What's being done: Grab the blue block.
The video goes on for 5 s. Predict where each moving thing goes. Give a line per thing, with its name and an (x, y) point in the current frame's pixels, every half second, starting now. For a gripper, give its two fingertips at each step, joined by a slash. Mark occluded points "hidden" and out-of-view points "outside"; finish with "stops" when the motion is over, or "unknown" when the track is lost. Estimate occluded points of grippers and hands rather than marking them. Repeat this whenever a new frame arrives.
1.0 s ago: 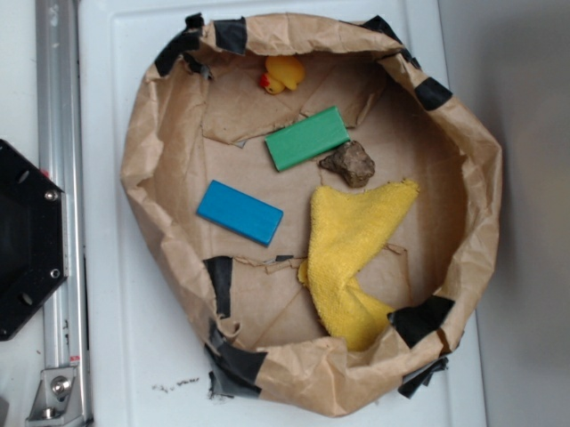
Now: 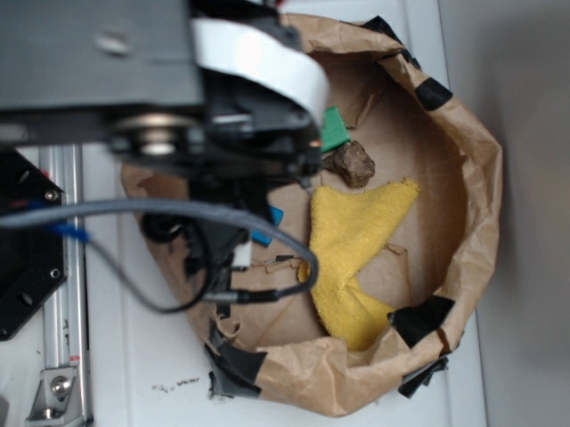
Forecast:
robot's right gripper: (227, 133)/(221, 248) (251, 110)/(235, 196) (251, 185)/(223, 261) (247, 227)/(217, 303) (270, 234)/(242, 309) (237, 178)/(213, 255) (207, 135)/(185, 213) (246, 154)/(224, 231) (258, 205)/(227, 281) (276, 191)/(249, 266) (265, 158)/(240, 232)

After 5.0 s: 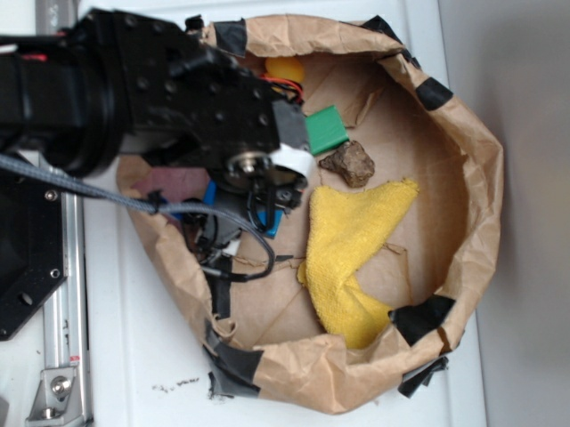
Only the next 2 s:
green block: (307, 139) (308, 140) (313, 147) stops
robot's right gripper: (265, 158)/(240, 232) (259, 156)/(234, 229) (265, 187)/(237, 257) (264, 193)/(242, 248) (258, 180)/(241, 238)

